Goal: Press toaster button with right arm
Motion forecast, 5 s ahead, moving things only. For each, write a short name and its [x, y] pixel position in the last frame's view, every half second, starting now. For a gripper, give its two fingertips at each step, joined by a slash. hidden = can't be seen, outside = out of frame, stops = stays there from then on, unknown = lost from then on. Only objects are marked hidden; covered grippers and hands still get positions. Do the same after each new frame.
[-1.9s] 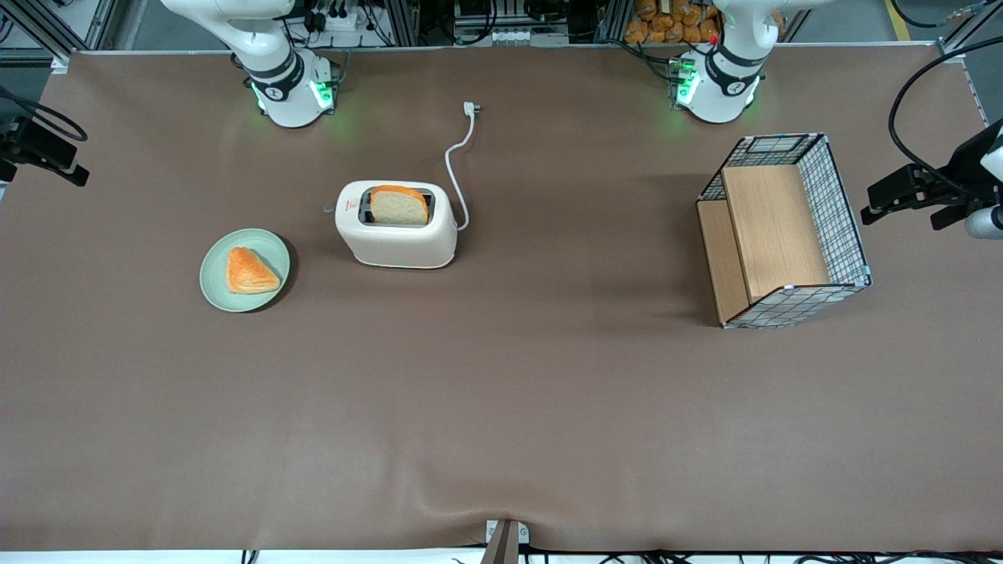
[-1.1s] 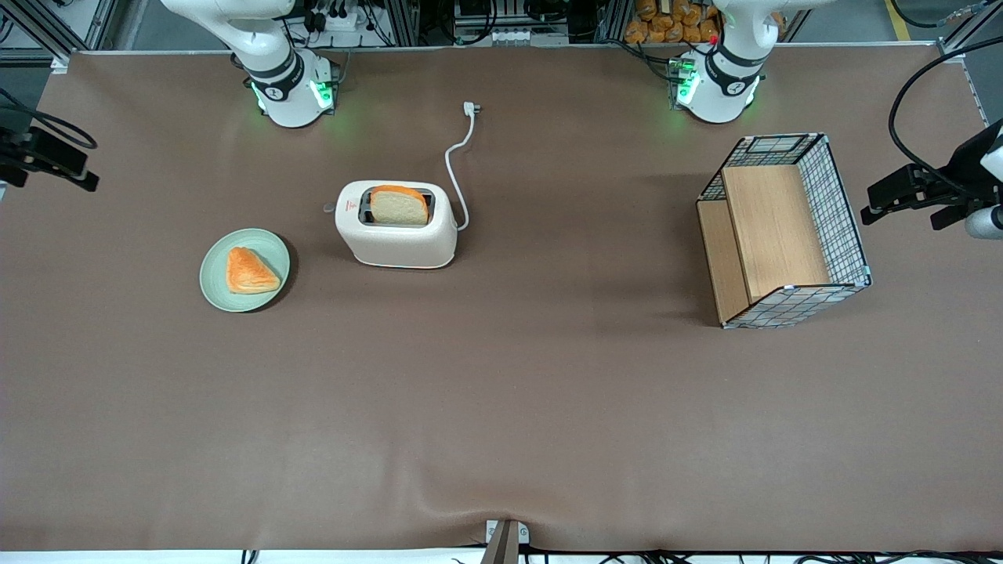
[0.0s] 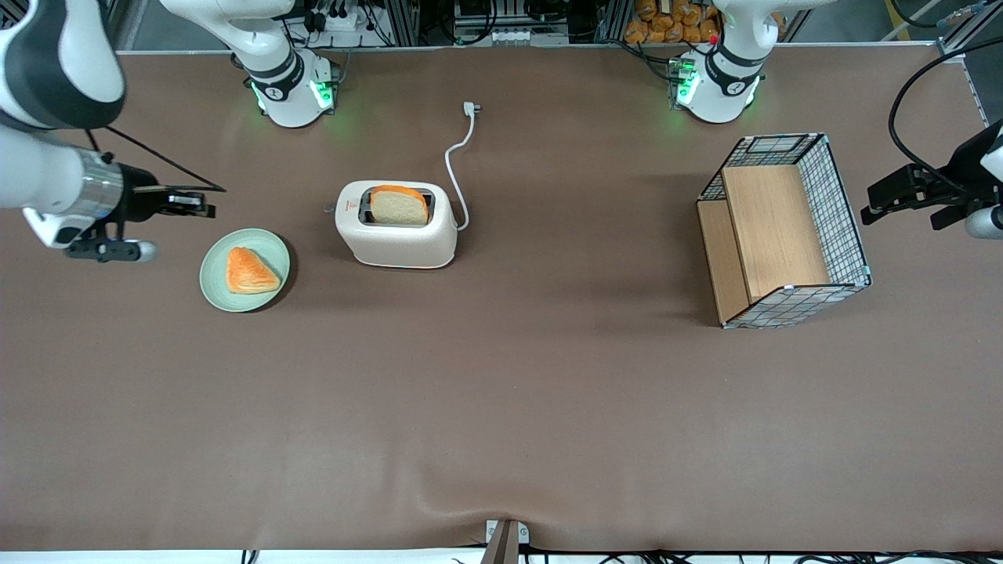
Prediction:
gripper: [212, 212]/[213, 212] [278, 208]/[278, 208] [313, 208]/[313, 208] [320, 210]/[321, 210] [326, 209]/[327, 209] [332, 211]/[332, 211] [334, 216]/[335, 216] stops

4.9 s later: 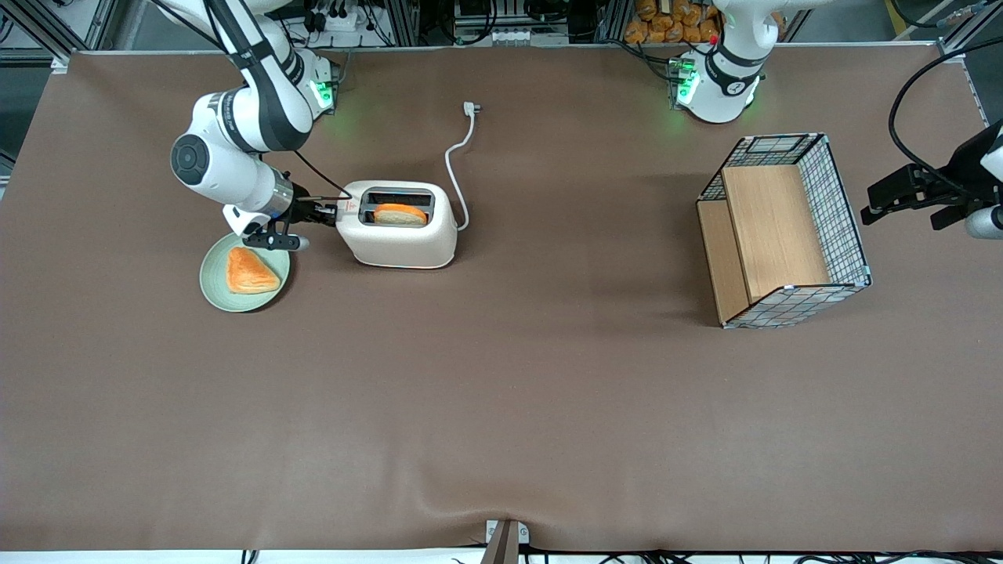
gripper: [333, 222]/[333, 222] [333, 223]/[333, 223] [333, 223]/[333, 223] [333, 223]/[333, 223] [332, 223]/[333, 223] [332, 222]/[332, 222] [319, 223]/[320, 223] [282, 226]/[304, 226] [181, 236]/[225, 233] [92, 226]/[149, 224] [33, 207]/[99, 208]

